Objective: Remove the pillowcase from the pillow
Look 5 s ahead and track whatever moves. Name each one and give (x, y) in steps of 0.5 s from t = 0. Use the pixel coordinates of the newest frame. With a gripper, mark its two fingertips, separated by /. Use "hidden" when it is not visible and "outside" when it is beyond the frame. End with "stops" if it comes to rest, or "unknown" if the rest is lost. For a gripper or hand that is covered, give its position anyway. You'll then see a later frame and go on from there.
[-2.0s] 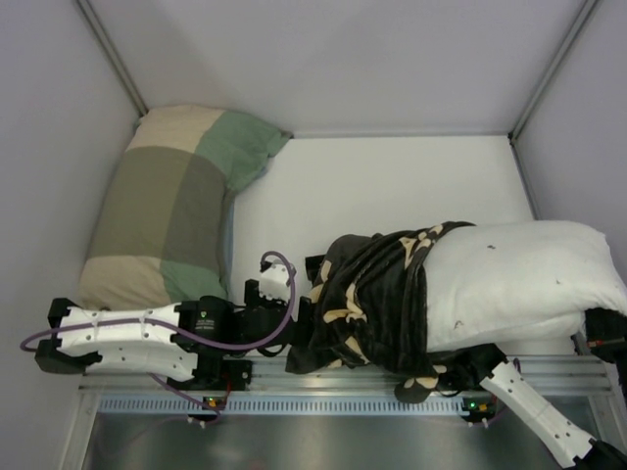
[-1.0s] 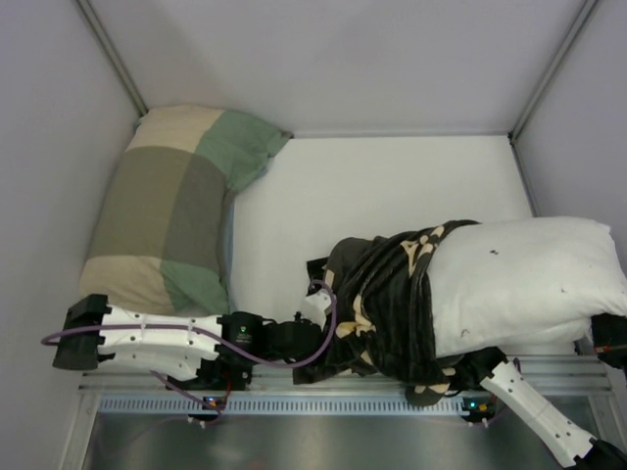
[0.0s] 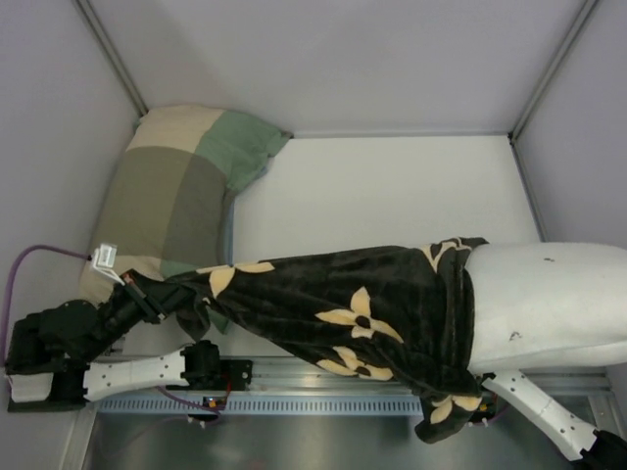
white pillow: (505, 309) (499, 313) (453, 299) (428, 289) (431, 289) (440, 291) (435, 297) (430, 298) (429, 299) (428, 282) (434, 272)
dark floral pillowcase: (360, 315) (353, 322) (338, 323) (325, 315) (321, 317) (318, 326) (315, 331) (307, 333) (304, 335) (292, 330) (289, 324)
robot's left gripper: (194, 284)/(194, 284) (206, 290)/(206, 290) (307, 283)/(337, 297) (378, 297)/(408, 318) (350, 306)/(357, 309) (288, 307)/(288, 307) (285, 310)/(314, 318) (323, 235)/(364, 249) (346, 247)/(375, 266) (281, 245)/(281, 245) (255, 235)/(255, 235)
robot's right gripper: outside outside (559, 287)/(560, 288) (528, 283)/(530, 284) (532, 289)/(533, 289) (556, 297)/(557, 297) (540, 295)/(541, 295) (525, 293)/(527, 293) (524, 295)/(525, 295) (531, 300)/(532, 300) (552, 301)/(553, 301)

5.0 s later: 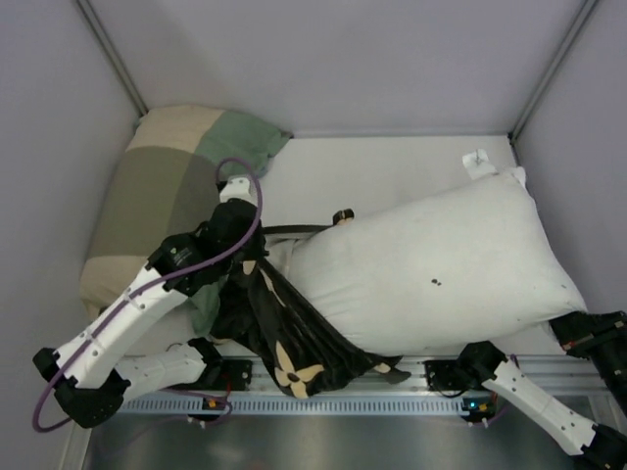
white pillow: (434, 271) (438, 280) (440, 276) (458, 283) (476, 307) (482, 307) (492, 302) (490, 282) (509, 305) (518, 283) (516, 254)
dark floral pillowcase: (289, 323) (302, 316) (305, 314) (309, 313) (336, 327) (337, 325) (338, 324) (342, 314) (337, 306) (334, 305) (329, 304)
robot's left gripper: (259, 239)/(262, 239) (316, 289)/(343, 301) (339, 333)/(363, 344) (316, 351)/(316, 351) (302, 346)/(302, 346) (304, 335)/(338, 352) (322, 352)/(353, 380) (338, 348)/(339, 348) (316, 345)/(317, 345) (297, 334)/(298, 334) (285, 307)/(287, 307)
robot's right gripper: (549, 301)/(550, 301) (534, 292)/(536, 293) (530, 291)/(532, 291) (565, 295)/(566, 295) outside outside outside outside outside outside outside

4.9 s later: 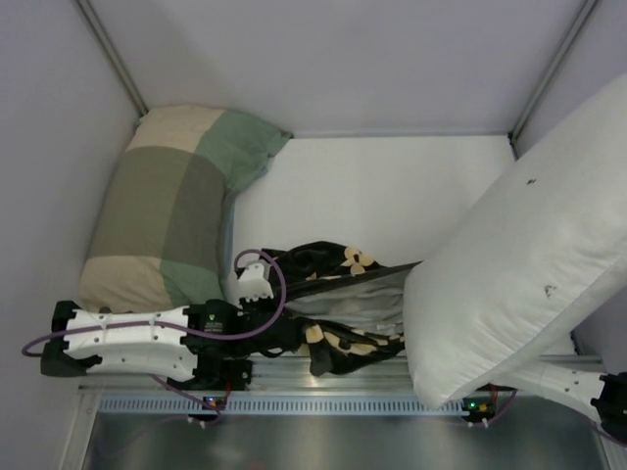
white pillow: (525, 264) (450, 172) (451, 156) (451, 138) (434, 130) (457, 172) (459, 212) (395, 206) (392, 225) stops
dark floral pillowcase: (332, 305) (307, 296) (308, 289) (312, 283) (322, 288) (322, 289) (313, 295) (310, 293) (310, 296) stops
robot's left gripper: (286, 313)/(287, 313) (271, 307)/(273, 307) (276, 321)/(277, 321) (307, 344)/(308, 344) (324, 348)/(325, 348) (330, 350)/(332, 351) (339, 351)/(341, 351) (347, 345)/(348, 346) (348, 348)/(350, 349) (350, 351)/(352, 352) (328, 348)/(330, 348)
robot's right gripper: outside outside outside outside outside (570, 75)/(572, 76) (569, 227)/(570, 229) (452, 275)/(479, 287) (420, 275)/(437, 277) (342, 240)/(344, 239) (301, 213)/(301, 212)

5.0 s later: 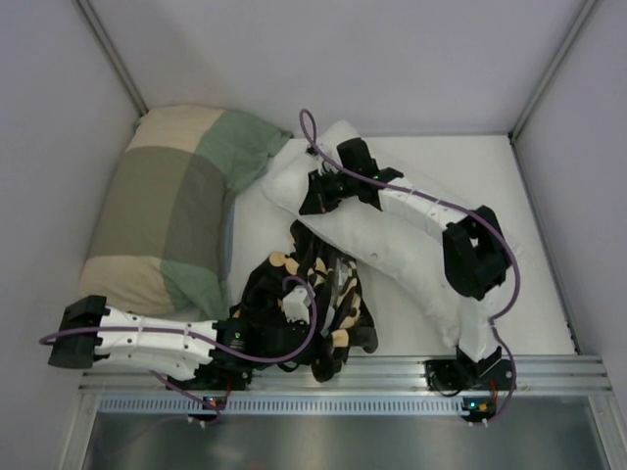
white pillow: (395, 228) (427, 231) (499, 254) (501, 255) (518, 249) (512, 254) stops
dark floral pillowcase: (307, 298) (308, 290) (308, 290) (308, 290) (310, 290) (325, 289) (387, 235) (390, 249) (390, 246) (393, 227) (396, 219)
robot's left gripper: (328, 348)/(329, 348) (325, 347)/(327, 347) (332, 349)/(333, 349) (332, 348)/(333, 349) (335, 348)/(336, 349) (386, 273)/(387, 274) (392, 174)/(417, 167) (304, 207)/(336, 199) (287, 267)/(304, 263) (290, 278)/(306, 275) (289, 282)/(307, 278)
robot's right gripper: (299, 214)/(299, 214) (338, 201)/(338, 201) (426, 197)/(427, 197) (419, 260)/(419, 260) (480, 254)/(485, 257) (434, 226)/(467, 237) (422, 233)/(454, 241) (381, 260)/(410, 263) (376, 293)/(376, 293) (393, 238)/(394, 239) (398, 194)/(417, 198)

